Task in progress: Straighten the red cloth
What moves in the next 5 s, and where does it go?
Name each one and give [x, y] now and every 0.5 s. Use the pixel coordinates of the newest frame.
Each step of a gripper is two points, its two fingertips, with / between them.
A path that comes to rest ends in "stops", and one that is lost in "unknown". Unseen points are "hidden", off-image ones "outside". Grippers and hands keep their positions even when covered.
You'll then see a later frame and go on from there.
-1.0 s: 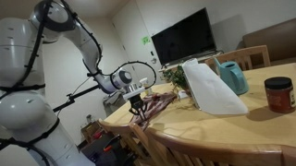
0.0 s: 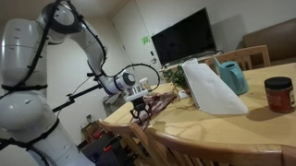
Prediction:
gripper: [150, 119]/[142, 123] [151, 120]/[144, 123] [151, 121]/[146, 123] [149, 122]/[149, 122] [149, 121]/[149, 121] [147, 112]/[147, 112] [140, 104]/[140, 104] [140, 101]/[140, 101] [141, 100]/[141, 101] [152, 96]/[152, 96] [163, 99]/[163, 100]

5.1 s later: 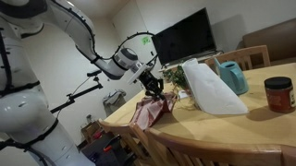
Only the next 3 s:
red patterned cloth: [152, 109] [153, 110] [154, 112] [156, 113] [159, 114] stops
gripper: [164, 99]/[164, 99] [169, 99]/[169, 100] [172, 107]/[172, 107] [178, 110]/[174, 112] [180, 101]/[169, 108] [167, 100]/[156, 109] [160, 104]/[149, 112]

